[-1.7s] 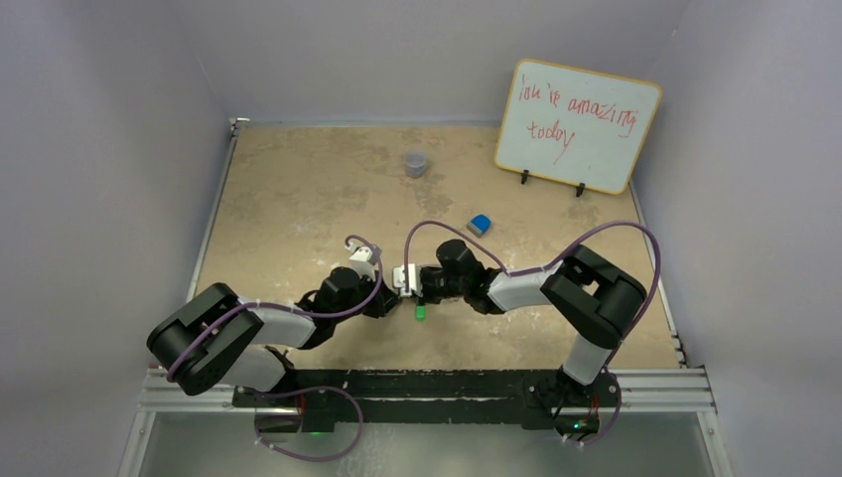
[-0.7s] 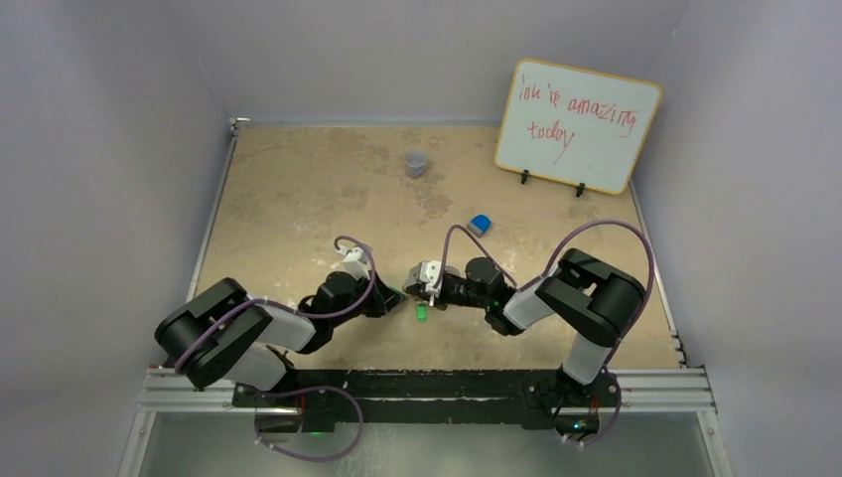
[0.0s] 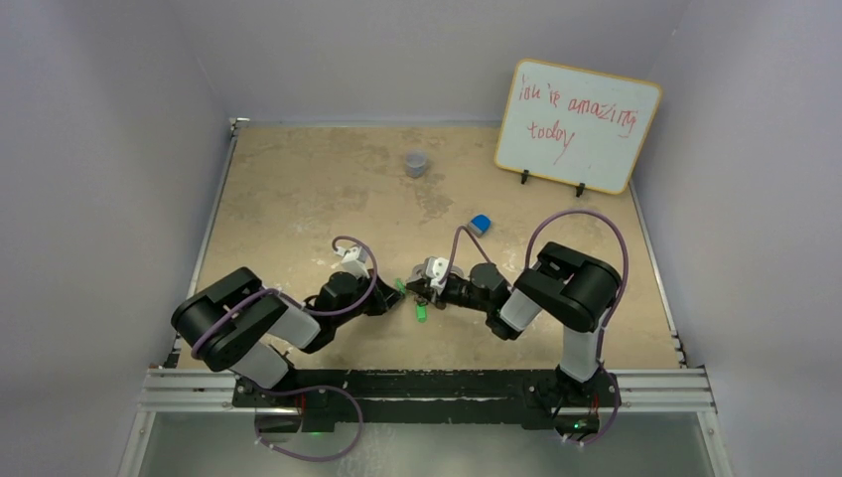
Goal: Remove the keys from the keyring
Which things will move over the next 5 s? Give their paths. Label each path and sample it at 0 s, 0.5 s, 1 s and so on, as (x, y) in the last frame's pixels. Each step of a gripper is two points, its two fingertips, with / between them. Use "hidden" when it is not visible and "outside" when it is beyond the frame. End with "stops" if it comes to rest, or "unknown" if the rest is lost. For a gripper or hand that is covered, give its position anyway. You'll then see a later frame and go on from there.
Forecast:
key with green tag: (421, 311) (418, 309) (416, 305) (416, 298) (417, 291) (416, 291) (416, 290) (417, 290) (415, 287) (409, 281) (409, 281)
key with green tag: (401, 286) (407, 283) (414, 279) (419, 280) (420, 286) (420, 288) (420, 289) (420, 289) (418, 286) (416, 282) hidden
robot's left gripper: (402, 293)/(403, 293) (391, 292)/(397, 292) (387, 274)/(397, 279) (400, 260)/(407, 268) (407, 266)/(414, 279) (410, 272)/(413, 281) (414, 276)/(416, 280) (415, 279)/(415, 280) (412, 268)/(412, 269) (403, 260)/(403, 260) (402, 271)/(403, 271)
robot's right gripper: (406, 284)/(406, 284) (407, 282)/(407, 282) (418, 281)/(418, 281) (418, 275)/(418, 275) (416, 273)/(416, 273) (414, 275)/(414, 275) (413, 275)/(413, 275) (412, 277)/(412, 277) (416, 264)/(418, 256) (422, 258)/(430, 246) (406, 280)/(411, 267)

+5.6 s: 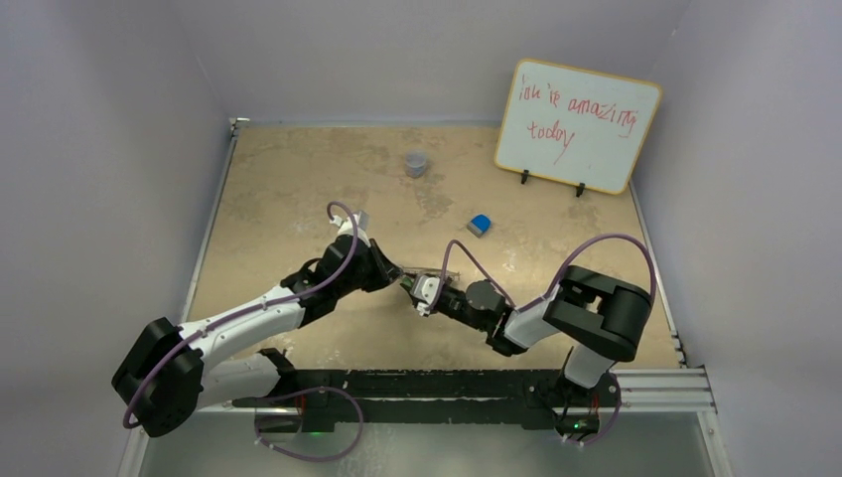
flat metal keyring holder: (428, 275) (420, 270) (407, 261) (402, 252) (401, 254) stops
key with green tag: (409, 282) (407, 280) (406, 278) (409, 278) (412, 282) (411, 285) (410, 284) (410, 287) (412, 289) (409, 290) (402, 298)
robot's left gripper: (400, 271)/(401, 271) (397, 272)/(398, 272) (396, 270)/(397, 269) (387, 264)/(388, 264) (387, 257)/(396, 261) (388, 253)/(398, 265) (392, 251)/(401, 264) (378, 265)/(387, 270) (375, 280)/(382, 283) (382, 285)/(389, 287) (385, 285)/(388, 286)
robot's right gripper: (400, 282)/(403, 273) (400, 276)/(400, 276) (403, 270)/(403, 270) (419, 268)/(419, 268) (418, 267)/(418, 267) (413, 267)/(413, 267) (410, 264)/(410, 264) (411, 270)/(411, 270) (409, 276)/(409, 276) (405, 280)/(405, 280) (398, 288)/(398, 288)

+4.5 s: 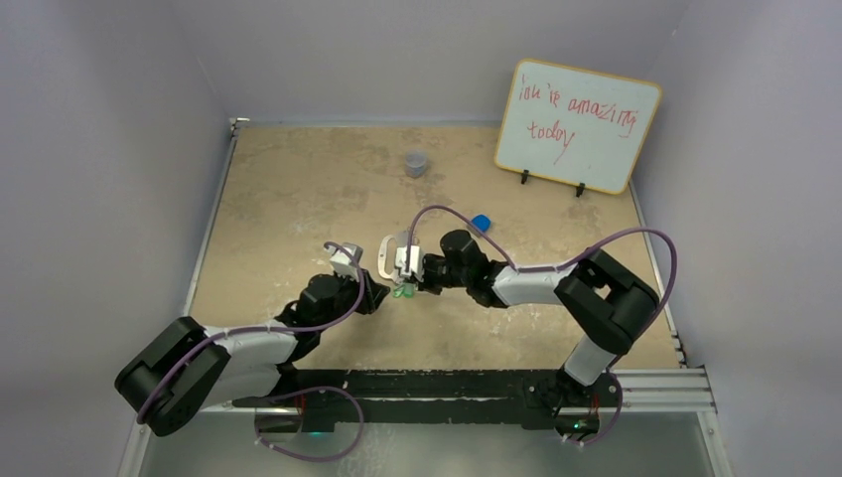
robot's left gripper: (382, 285)/(389, 287) (385, 285)/(388, 286) (384, 285)/(389, 286) (383, 282)/(390, 284) (381, 280)/(388, 282) (383, 288)/(390, 290) (385, 287)/(392, 290) (389, 286)/(396, 290) (395, 283)/(398, 284) (397, 283)/(398, 283) (396, 275)/(399, 277)
robot's right gripper: (404, 280)/(404, 280) (398, 288)/(398, 288) (401, 292)/(402, 286) (402, 256)/(409, 251) (396, 282)/(406, 283) (400, 283)/(407, 285) (402, 277)/(408, 279) stops

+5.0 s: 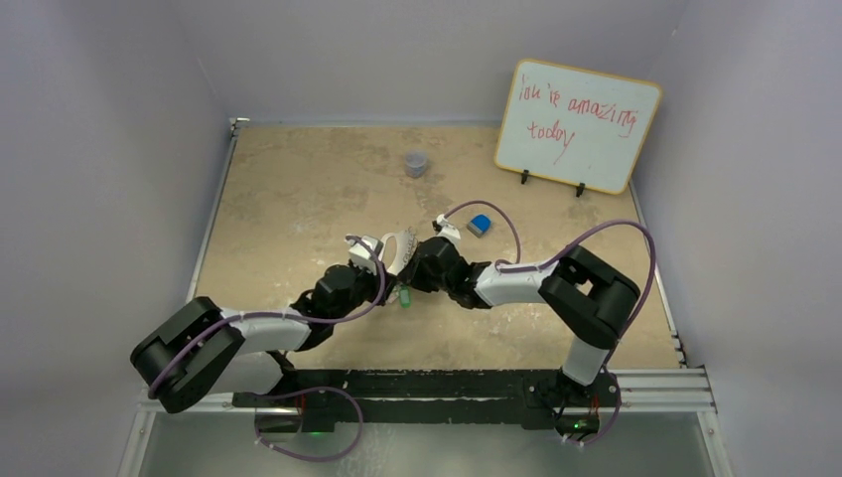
robot's right gripper: (400, 275)/(406, 277) (412, 252)/(422, 254) (418, 257)/(428, 258) (411, 262)/(420, 262) (408, 267)/(417, 267) (407, 269)/(416, 268) (401, 279)/(408, 278) (399, 277)/(405, 277) (403, 280)/(405, 280) (402, 279)/(403, 279) (401, 271)/(401, 272)

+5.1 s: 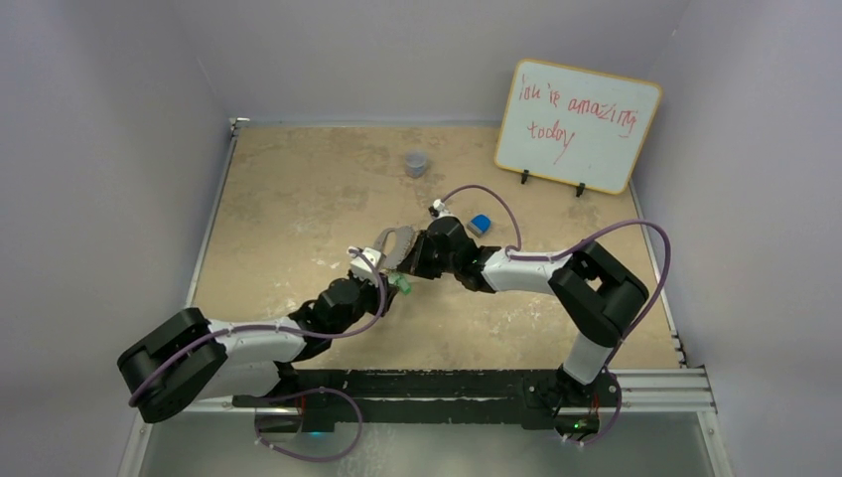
robot's left gripper: (389, 282)/(397, 286) (390, 281)/(400, 285) (398, 280)/(405, 282) (396, 279)/(397, 279) (392, 274)/(393, 274) (387, 270)/(388, 271) (387, 270)/(388, 271) (392, 279)/(393, 279) (393, 281)/(394, 281) (400, 284)/(401, 284) (401, 284)/(402, 285)
robot's right gripper: (400, 268)/(400, 269) (400, 269)/(400, 269) (399, 268)/(399, 268) (399, 266)/(399, 266) (403, 263)/(403, 263) (403, 270)/(403, 270) (400, 276)/(400, 276) (395, 288)/(395, 288) (401, 287)/(401, 287) (406, 284)/(415, 281) (404, 270)/(414, 269)

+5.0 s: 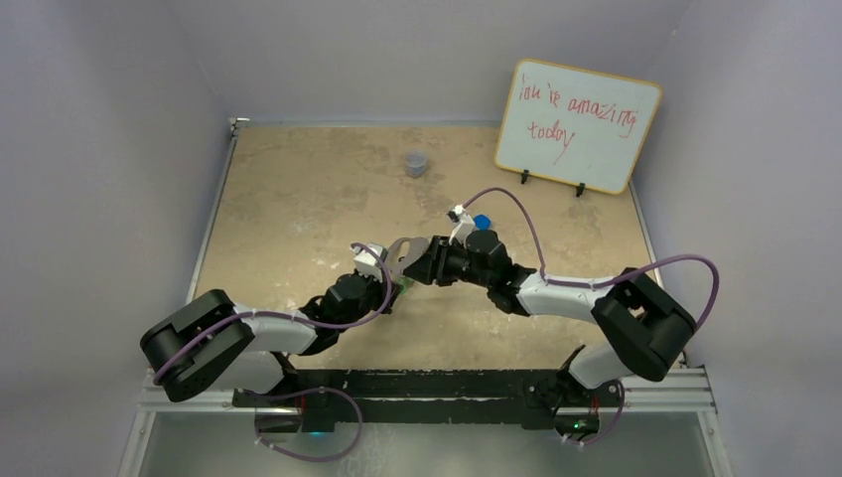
flat metal keyring holder: (408, 258) (408, 258) (408, 258) (408, 258) (408, 257) (407, 256) (407, 258) (433, 239) stops
key with green tag: (405, 285) (405, 285) (405, 285) (405, 285) (405, 284) (401, 283) (391, 281) (382, 278) (342, 275) (321, 270) (320, 256)
robot's left gripper: (401, 284)/(402, 285) (402, 285)/(402, 285) (402, 285)/(403, 285) (403, 285)/(404, 286) (403, 285)/(404, 286) (399, 287)/(400, 287) (388, 274)/(389, 275) (383, 277)/(384, 278) (341, 275)/(342, 275) (316, 264)/(319, 262) (305, 244)/(313, 236)
robot's right gripper: (405, 271)/(414, 270) (407, 271)/(415, 271) (407, 277)/(410, 277) (408, 276)/(412, 277) (404, 272)/(409, 273) (405, 274)/(405, 274) (409, 275)/(409, 275) (438, 253)/(438, 253) (435, 266)/(439, 265) (451, 235)/(479, 229) (517, 213)/(557, 215)

